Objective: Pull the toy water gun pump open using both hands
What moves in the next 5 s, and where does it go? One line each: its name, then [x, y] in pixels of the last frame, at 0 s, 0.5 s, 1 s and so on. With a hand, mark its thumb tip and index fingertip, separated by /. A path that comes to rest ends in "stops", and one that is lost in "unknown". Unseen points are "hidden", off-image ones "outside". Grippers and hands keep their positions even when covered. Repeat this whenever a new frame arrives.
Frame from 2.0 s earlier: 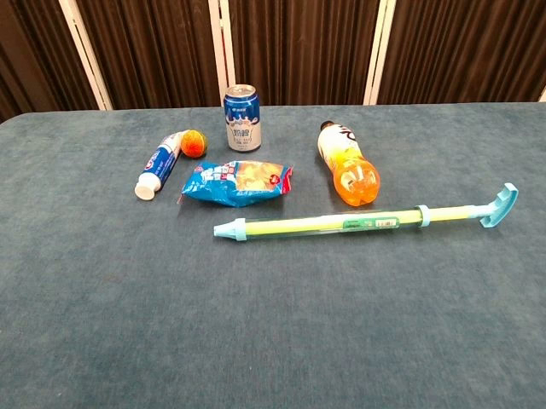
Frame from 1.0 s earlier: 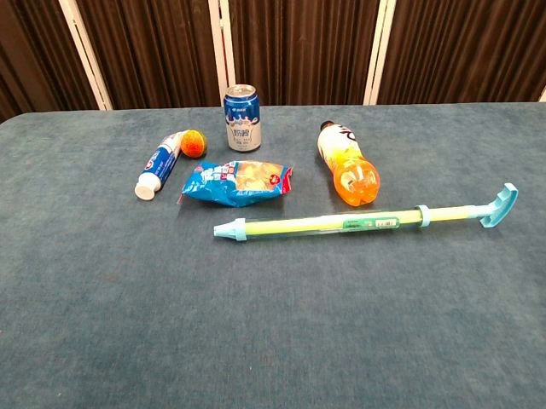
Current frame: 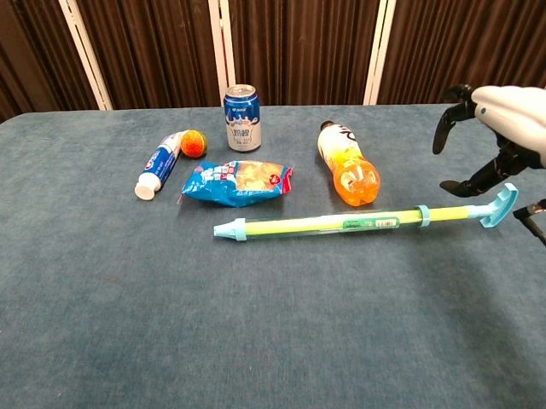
blue and yellow toy water gun: [366, 221] [366, 221] [366, 221] [366, 222] [368, 226] [366, 210] [390, 196] [408, 194] [412, 202] [406, 211] [405, 218]
left robot hand: outside outside outside outside outside outside outside outside outside [6, 234]/[25, 150] [54, 241]/[87, 163]
right robot hand: [442, 184]/[437, 153] [445, 198]/[446, 175] [452, 215]/[451, 191] [460, 221]/[461, 199] [464, 228]/[469, 211] [458, 222]/[467, 206] [485, 199]/[494, 182] [510, 192]/[519, 174] [523, 202]/[530, 184] [524, 211]/[531, 194] [528, 218]/[534, 200]

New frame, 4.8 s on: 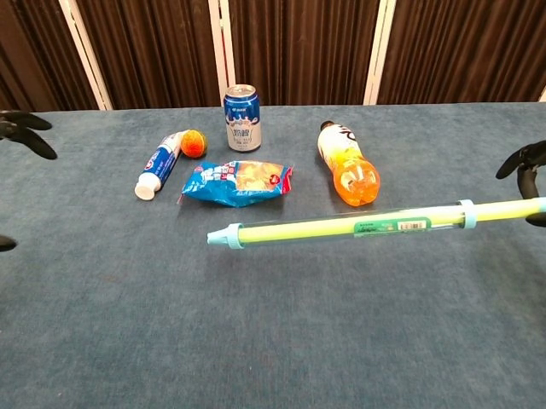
blue and yellow toy water gun: [405, 220] [406, 216] [405, 213] [404, 212] [408, 210] [411, 209] [412, 210] [412, 210] [392, 206] [366, 204] [346, 206]
left robot hand: [15, 244]/[55, 157] [113, 236]/[135, 171] [200, 235]/[206, 189] [240, 239]/[241, 196] [249, 243]/[248, 205] [256, 245]/[253, 211] [257, 240]/[251, 212] [253, 237]/[245, 216] [220, 238]/[213, 216] [169, 236]/[166, 215] [115, 233]/[115, 215]
right robot hand: [527, 219]/[533, 201] [529, 217]/[535, 199] [530, 216]/[536, 198] [528, 216]/[534, 198] [533, 212]/[538, 194] [536, 211]/[540, 193] [538, 212]/[541, 194] [538, 211]/[542, 193] [540, 201]/[543, 184] [544, 197]/[544, 179] [544, 200]/[544, 182]

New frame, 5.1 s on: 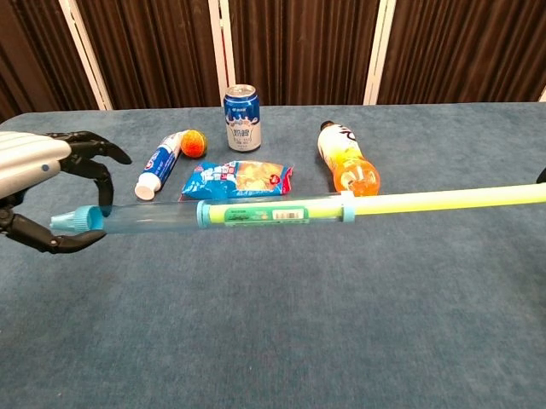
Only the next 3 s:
blue and yellow toy water gun: [343, 207] [334, 206] [327, 200] [333, 199] [354, 259] [360, 304] [360, 312]
left robot hand: [104, 233]/[105, 214] [49, 239]/[53, 221] [34, 232]/[38, 214] [37, 235]/[40, 217] [40, 265]/[78, 173] [8, 274]/[53, 154] outside

